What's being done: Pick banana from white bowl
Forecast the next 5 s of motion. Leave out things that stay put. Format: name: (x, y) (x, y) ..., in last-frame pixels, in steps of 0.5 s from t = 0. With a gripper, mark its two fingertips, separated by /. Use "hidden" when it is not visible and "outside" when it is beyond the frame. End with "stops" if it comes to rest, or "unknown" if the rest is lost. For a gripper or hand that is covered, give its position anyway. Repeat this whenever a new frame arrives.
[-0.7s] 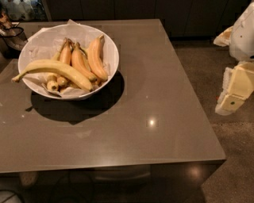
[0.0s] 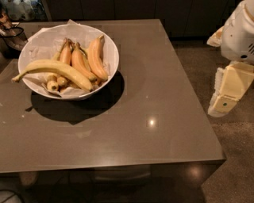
robot gripper: (215, 115)/(209, 42) (202, 113)/(194, 39) (188, 111)/(180, 35) (169, 105)/(161, 29) (139, 92)/(134, 21) (137, 91)/(133, 21) (126, 91)/(123, 21) (110, 91)/(107, 21) (97, 91)/(94, 23) (85, 89)/(83, 25) (73, 83)/(73, 26)

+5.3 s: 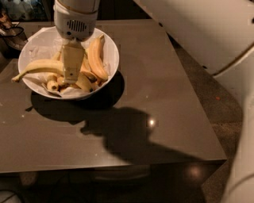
robot gripper: (70, 82)/(71, 27) (66, 83)/(67, 31) (60, 84)/(62, 35) (59, 86)/(61, 37) (58, 88)/(60, 40) (59, 89)/(61, 43) (61, 86)/(63, 45) (62, 83)/(63, 54) (63, 81)/(62, 62) (62, 79)/(61, 64) (59, 77)/(59, 63)

